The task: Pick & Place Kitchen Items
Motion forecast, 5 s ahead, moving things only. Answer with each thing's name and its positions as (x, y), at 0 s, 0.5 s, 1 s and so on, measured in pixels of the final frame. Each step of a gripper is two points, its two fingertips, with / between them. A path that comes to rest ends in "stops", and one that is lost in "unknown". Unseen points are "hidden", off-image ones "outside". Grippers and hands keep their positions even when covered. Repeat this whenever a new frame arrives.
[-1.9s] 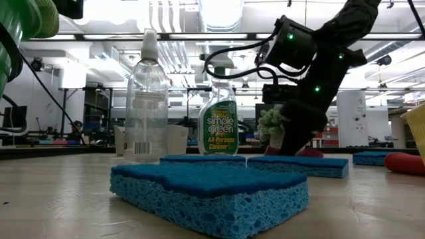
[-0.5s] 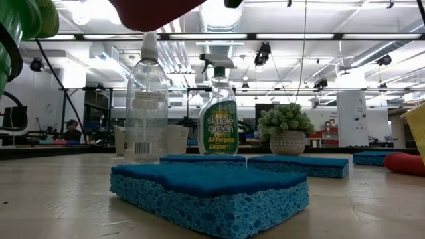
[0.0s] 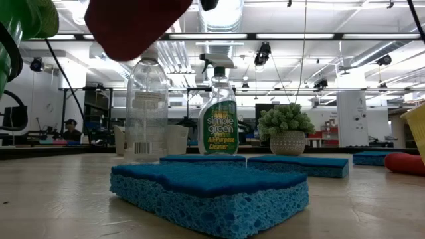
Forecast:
dark red cloth: (136, 20) (130, 29) (133, 31) (99, 15) hidden hidden hidden hidden hidden hidden hidden
green plastic basket: (13, 39) (13, 39) (13, 39) (13, 39) (13, 39) (13, 39) (13, 39) (13, 39) (13, 39) (11, 30) (11, 24)
yellow-green cloth: (44, 19) (44, 19) (44, 19) (44, 19) (43, 18) (41, 15) (35, 10) (35, 12) (37, 13) hidden hidden

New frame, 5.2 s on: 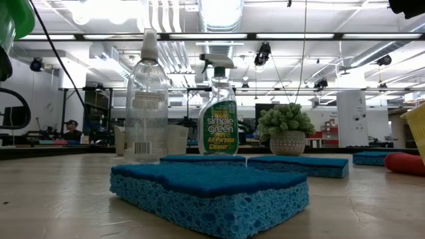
rolled red cloth: (408, 164) (408, 164) (408, 164) (408, 164) (408, 164) (408, 164) (409, 165) (409, 158) (394, 133) (278, 11) (195, 6)
robot's left gripper: outside outside outside (118, 14)/(117, 13) (119, 40)/(117, 40) (117, 51)/(115, 50) (117, 50)/(116, 49) (117, 49)/(116, 49) (117, 49)/(116, 48) (113, 3)/(112, 1) outside
robot's right gripper: outside outside outside (277, 62)/(277, 63) (286, 94)/(284, 96) (378, 107)/(360, 121) outside/(413, 162) outside/(420, 177) (385, 132)/(384, 132) (271, 0)/(271, 0) outside

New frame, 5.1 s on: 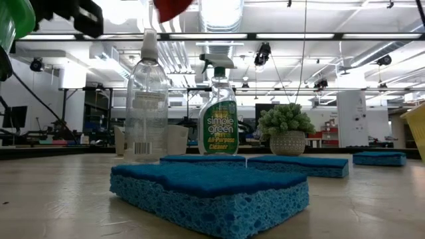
rolled red cloth: (173, 5) (119, 14) (124, 10) (119, 11) (112, 12) hidden hidden hidden hidden hidden hidden
robot's left gripper: outside outside outside (142, 3)/outside outside outside outside outside outside outside (71, 19)/outside
robot's right gripper: outside outside outside outside outside outside outside outside outside outside (232, 11)/(237, 24)

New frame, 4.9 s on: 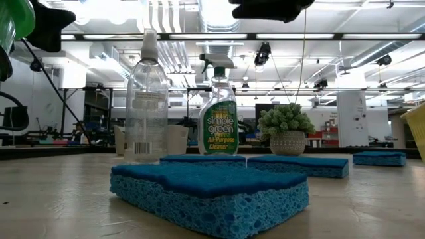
blue sponge: (298, 166) (298, 166) (298, 166) (297, 163) (293, 146) (291, 128) (368, 33) hidden hidden hidden hidden
robot's left gripper: (74, 15)/outside (77, 32)/(47, 12) (78, 33)/(49, 14) stops
robot's right gripper: (229, 1)/(233, 16) (241, 39)/(245, 51) (271, 104)/(271, 108) (301, 166)/(296, 152) (306, 175)/(293, 159) (300, 138)/(299, 138) (398, 24)/(398, 25) outside outside outside outside

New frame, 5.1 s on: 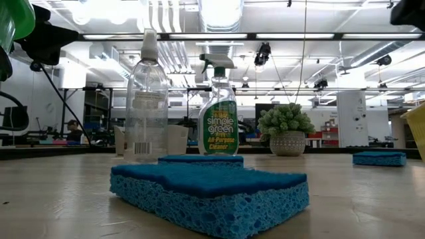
blue sponge: (201, 164) (201, 164) (201, 164) (201, 164) (201, 164) (186, 110) (170, 11) (312, 8) (399, 39) hidden hidden
robot's right gripper: outside (394, 107)/(371, 97) (258, 109)/(254, 107) (221, 169)/(221, 158) (221, 167)/(221, 165) (211, 91)/(211, 91) outside outside outside outside outside

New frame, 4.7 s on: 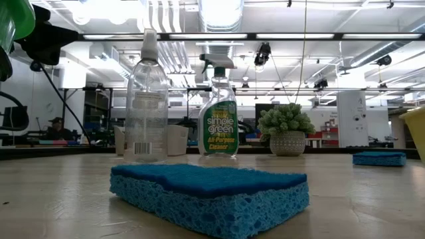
blue sponge: (379, 159) (379, 159) (379, 159) (379, 159) (379, 159) (379, 159) (374, 158) (366, 156) (354, 156) (337, 159) (337, 159)
robot's right gripper: outside outside outside outside (366, 61)/(357, 65) (352, 98)/(351, 98) (375, 145)/(375, 145) (362, 160)/(362, 160) (319, 151)/(319, 151) (296, 126)/(296, 126) (327, 155)/(322, 153)

